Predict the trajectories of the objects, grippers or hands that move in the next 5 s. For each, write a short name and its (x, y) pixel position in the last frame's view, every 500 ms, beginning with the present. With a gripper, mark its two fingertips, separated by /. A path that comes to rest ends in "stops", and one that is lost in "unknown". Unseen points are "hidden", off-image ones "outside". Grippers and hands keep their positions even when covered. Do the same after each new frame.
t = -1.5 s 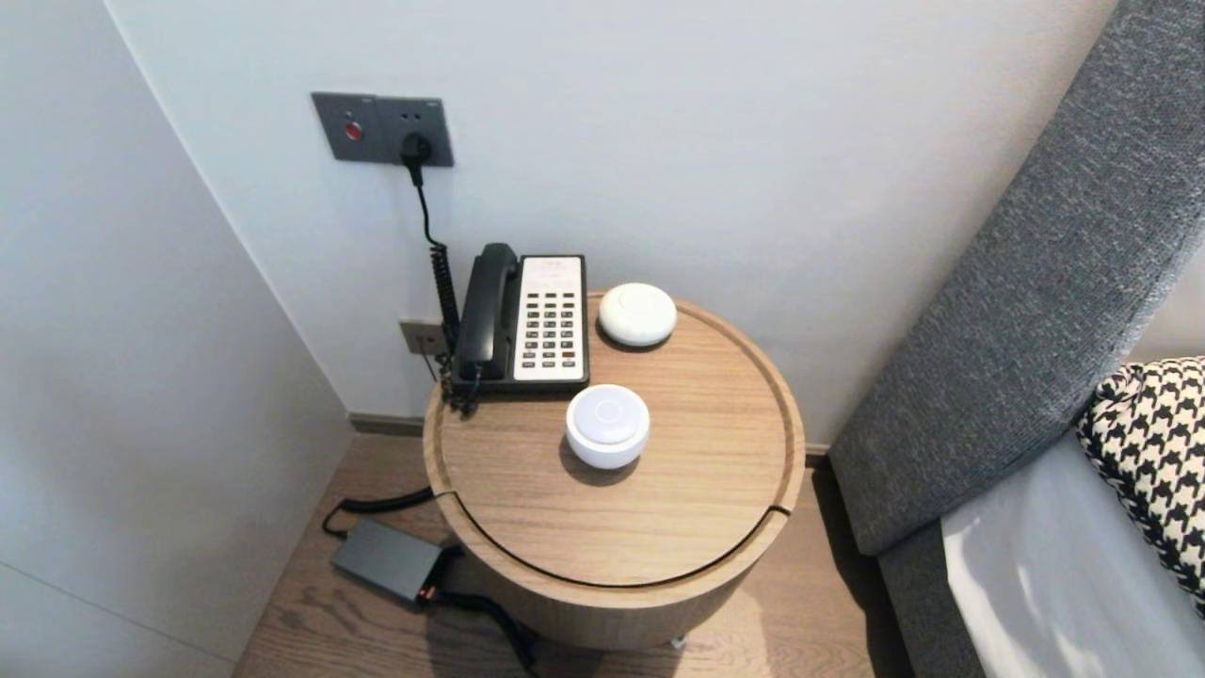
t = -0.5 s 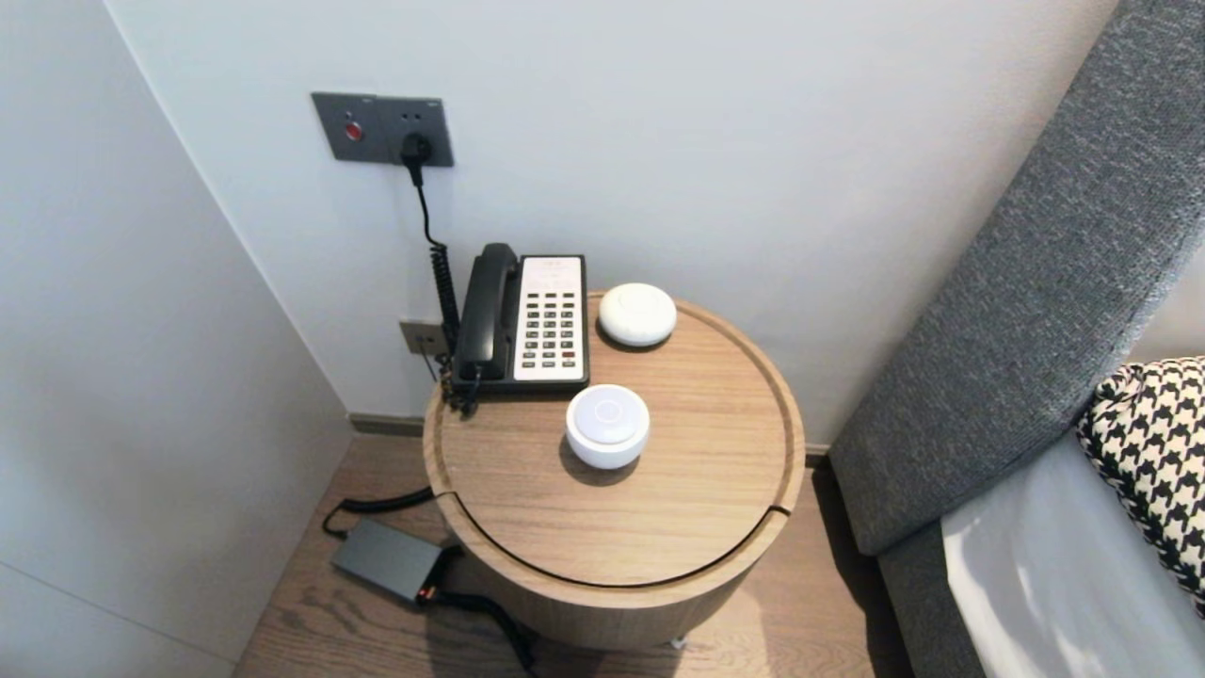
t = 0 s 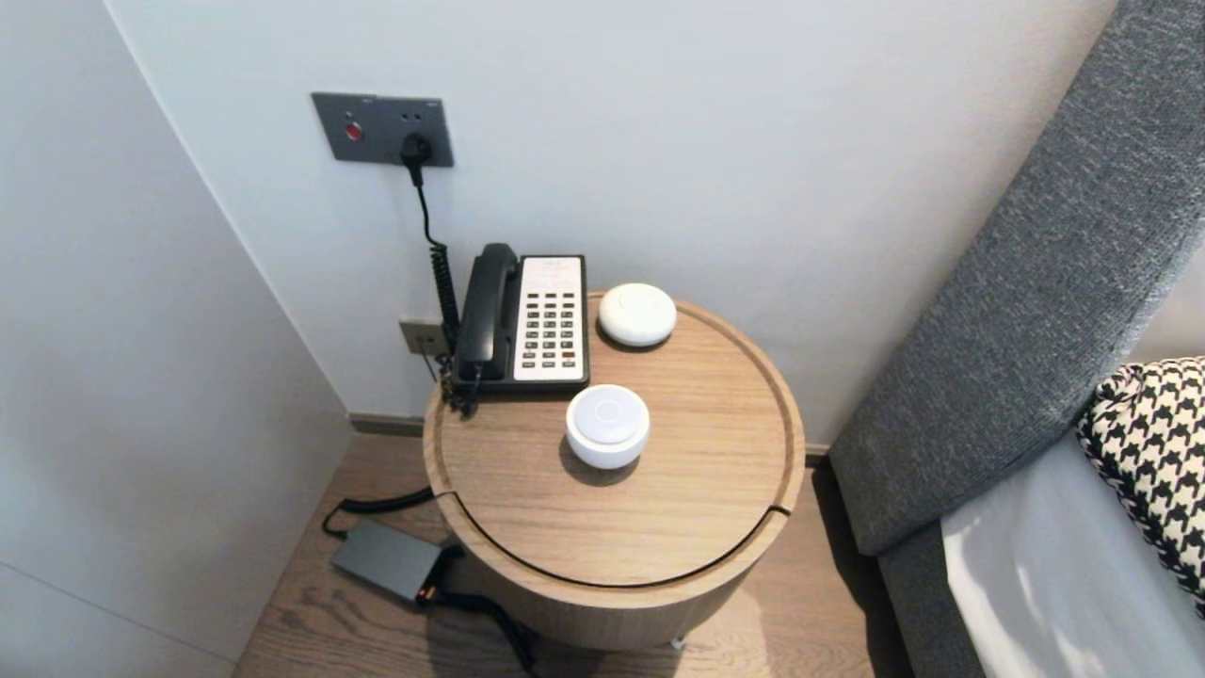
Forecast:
wooden drawer with curved front: (610, 531) (610, 531) (610, 531) (610, 531) (610, 531) (610, 540) (610, 551) (610, 568) (610, 609) (610, 640) (610, 658)
robot's right gripper: outside outside (934, 420)/(938, 420) (810, 486)/(814, 486) (768, 516)/(771, 515) (747, 525)/(750, 524) (755, 541)/(759, 541) (761, 563)/(764, 562) (767, 601)/(771, 600) (784, 651)/(787, 649) outside

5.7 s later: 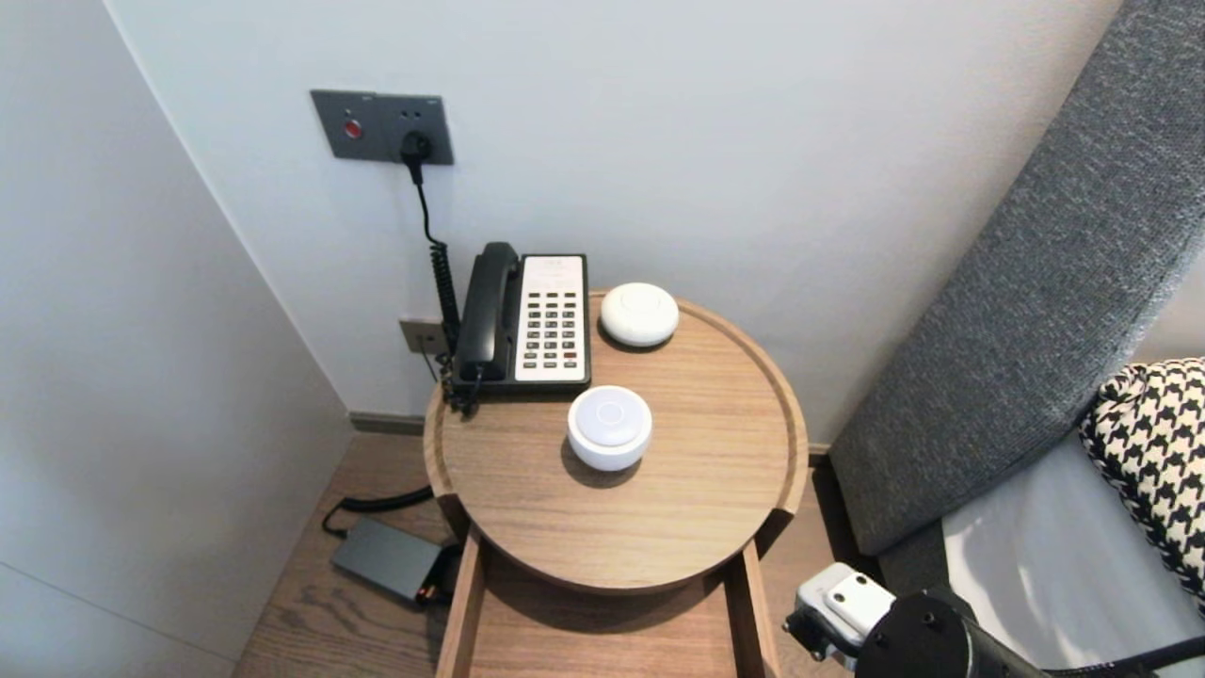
robot's right gripper: outside (824, 633)/(828, 631) (815, 501)/(819, 500) (742, 436)/(746, 435) (645, 425)/(649, 424) (580, 426)/(638, 406) (572, 415)/(657, 382) (567, 421)/(660, 384) (562, 424)/(657, 387) (560, 436)/(655, 397) (560, 446)/(652, 406)

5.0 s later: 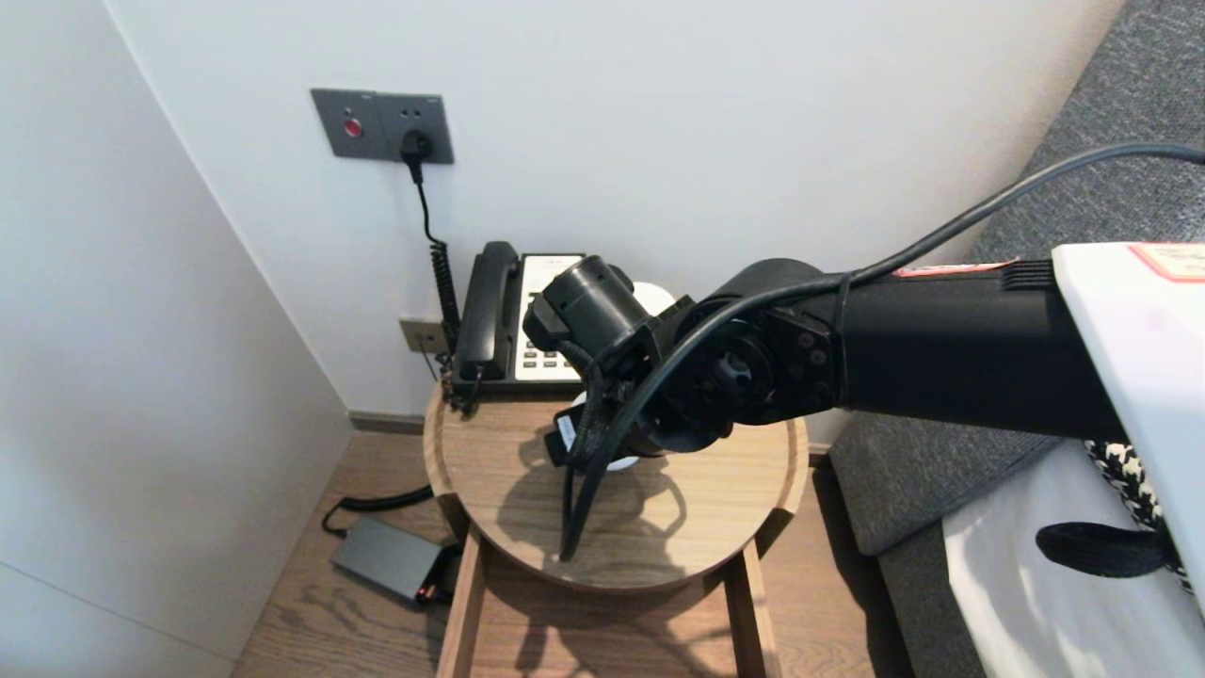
white round jar: (608, 426) (608, 426) (608, 426) (619, 436) (675, 489) (731, 541) (772, 580) hidden hidden hidden hidden
robot's right gripper: (560, 446)/(652, 406) (557, 444)/(649, 405) (561, 446)/(649, 409) (571, 442)/(644, 411) (592, 450)/(669, 419) (679, 545)/(759, 501) (732, 636)/(810, 575) outside/(763, 623) outside/(716, 661) outside/(686, 676) outside

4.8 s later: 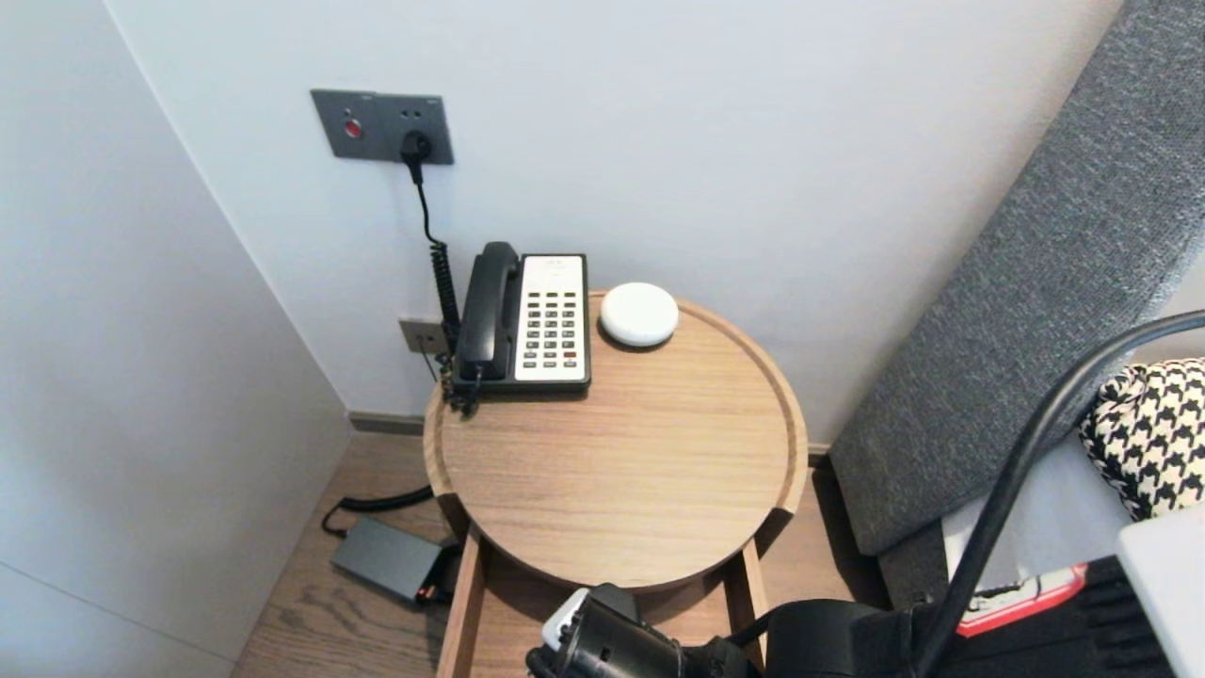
robot's right gripper: outside outside outside outside outside outside/(647, 669) outside/(659, 643) (587, 664)/(681, 582) (647, 596)/(748, 531) (796, 556)/(843, 534) (920, 668)/(924, 666)

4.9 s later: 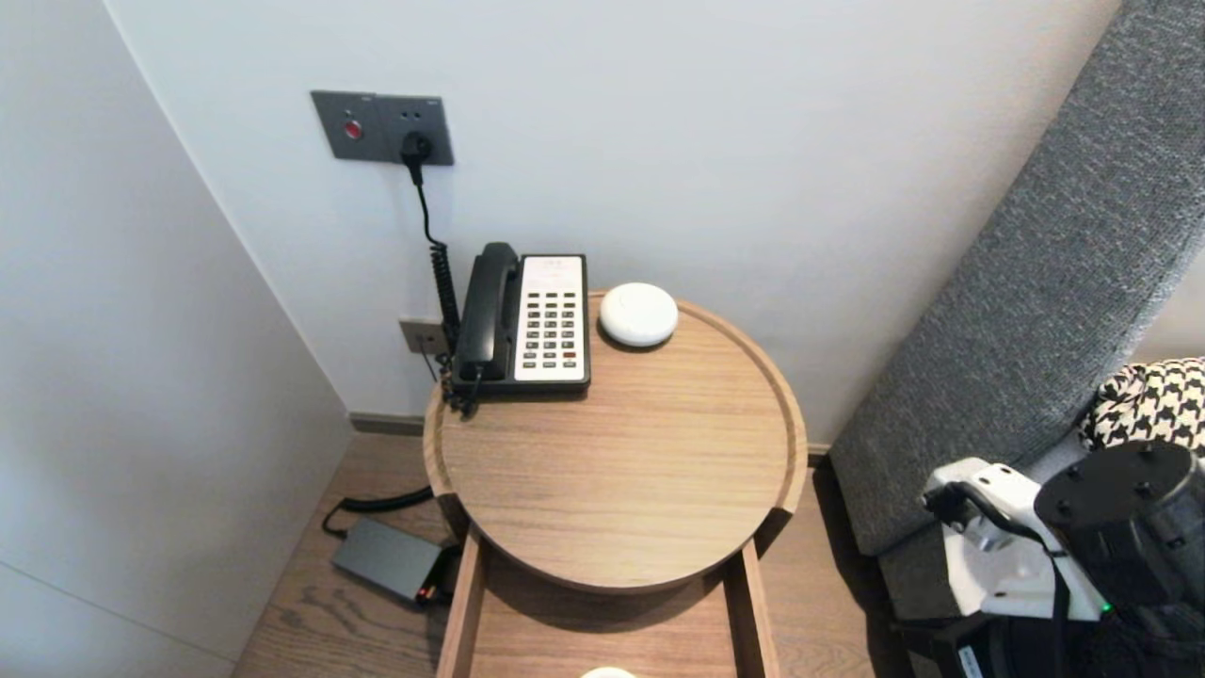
white round jar: (608, 676) (608, 676) (608, 676) (608, 676) (608, 668) (608, 632) hidden hidden hidden hidden hidden
wooden drawer with curved front: (610, 663) (610, 663) (610, 663) (610, 663) (610, 649) (610, 611) (610, 575) (610, 538) stops
robot's right gripper: (898, 624)/(901, 623) outside outside outside outside outside (734, 637)/(737, 635) (727, 600)/(730, 598) (725, 585)/(728, 584) (737, 596)/(740, 595) (831, 588)/(834, 587)

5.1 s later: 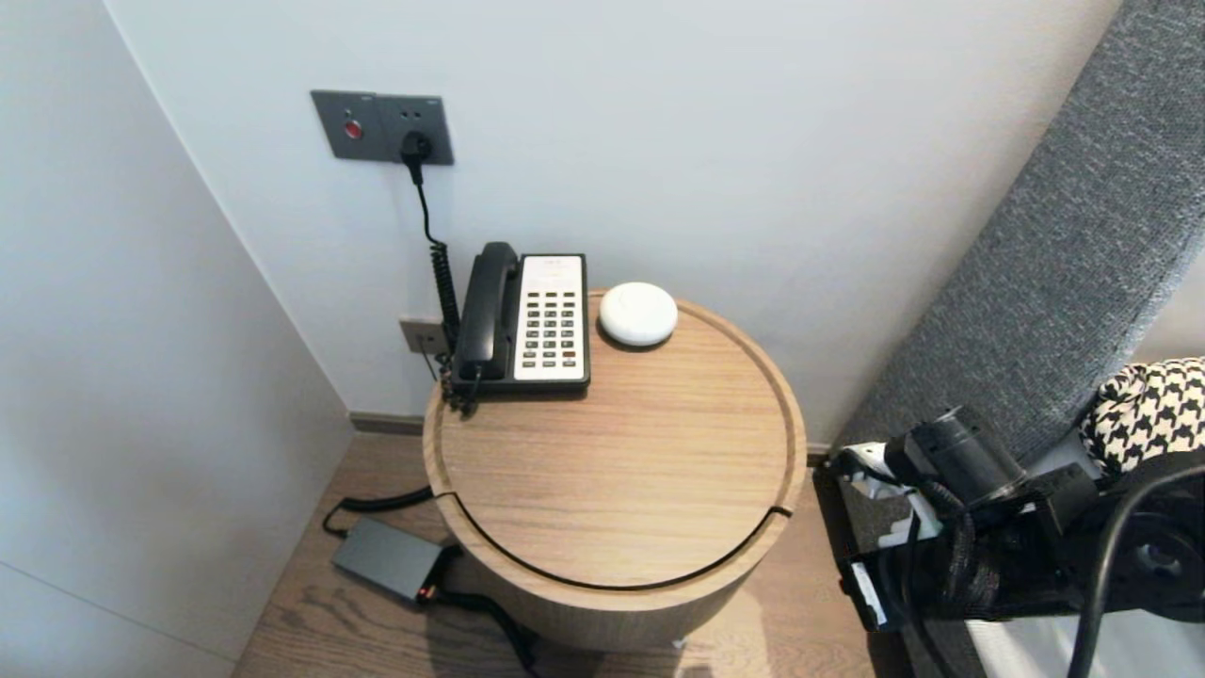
robot's right gripper: (846, 583)/(849, 583) (941, 533)/(944, 533) (1006, 469)/(1009, 469) (1105, 513)/(1109, 513) outside outside outside outside outside outside outside

